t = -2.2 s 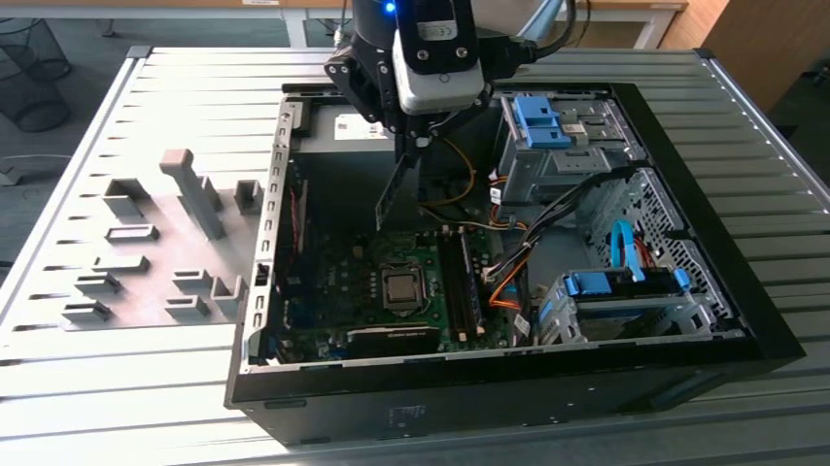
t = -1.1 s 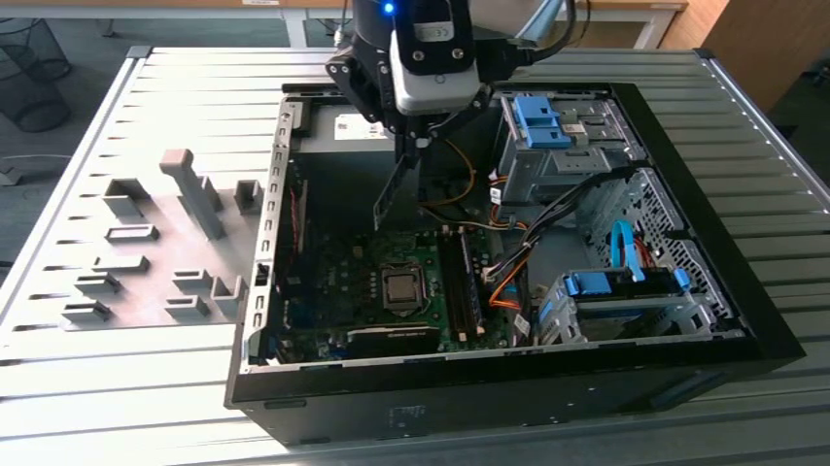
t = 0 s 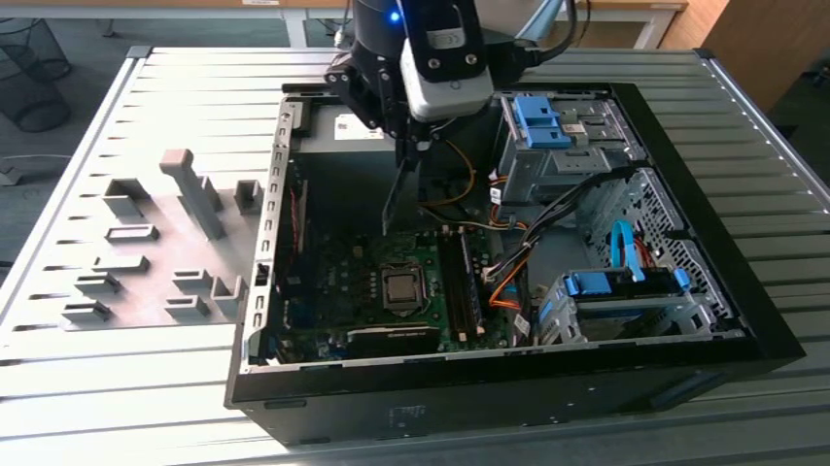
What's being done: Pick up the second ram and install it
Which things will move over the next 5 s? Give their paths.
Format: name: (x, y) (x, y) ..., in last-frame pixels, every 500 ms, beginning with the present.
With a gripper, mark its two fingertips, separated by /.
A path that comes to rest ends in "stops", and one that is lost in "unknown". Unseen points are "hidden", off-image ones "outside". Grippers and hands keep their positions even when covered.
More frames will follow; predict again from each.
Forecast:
RAM stick: (407, 175) (410, 176) (412, 176) (414, 176) (415, 177) (417, 178) (421, 183) (427, 188) (431, 192) stops
gripper: (411, 171)/(407, 170) (412, 172)/(408, 171) (420, 172)/(416, 172) (420, 172)/(416, 172) (420, 172)/(415, 172) (419, 173)/(415, 173) (421, 177)/(417, 177) (429, 181)/(425, 181) (434, 186)/(430, 186) stops

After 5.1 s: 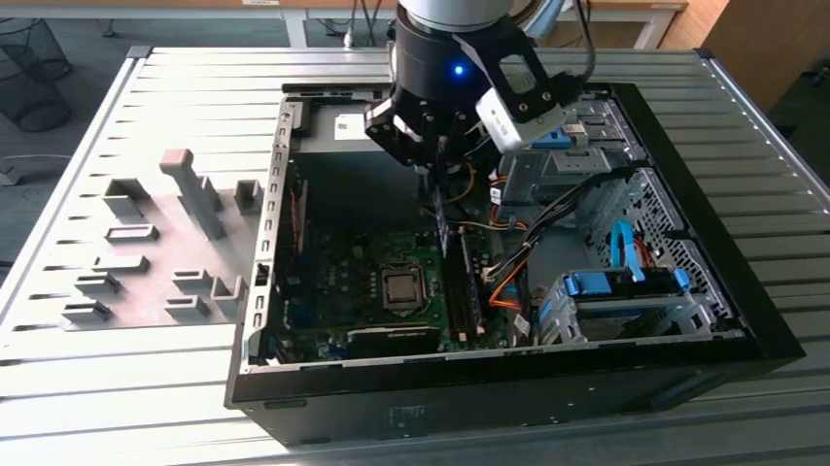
RAM stick: (436, 197) (438, 198) (440, 200) (440, 205) (440, 210) (440, 210) (440, 210) (441, 215) (444, 220) (444, 227) (445, 232)
gripper: (437, 193)/(433, 193) (439, 195)/(436, 195) (440, 197)/(436, 198) (440, 201)/(436, 202) (439, 205)/(436, 205) (439, 205)/(436, 205) (439, 205)/(436, 205) (441, 208)/(437, 208) (443, 213)/(440, 213) (444, 218)/(440, 218) (444, 223)/(440, 223)

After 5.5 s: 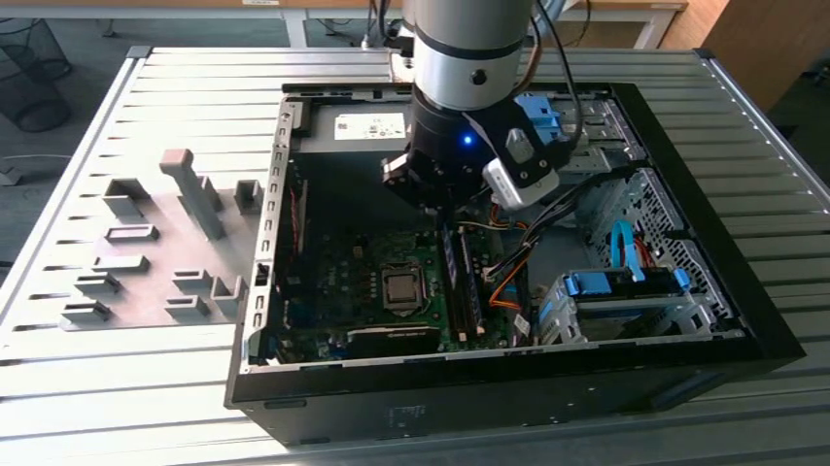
RAM stick: (445, 236) (445, 239) (445, 241) (445, 241) (447, 241) (449, 245) (449, 249) (449, 252) stops
gripper: (443, 228)/(440, 228) (443, 231)/(440, 231) (443, 232)/(439, 232) (443, 232)/(439, 232) (445, 232)/(442, 233) (446, 235)/(443, 235) (447, 240)/(444, 240) (447, 243)/(444, 243) stops

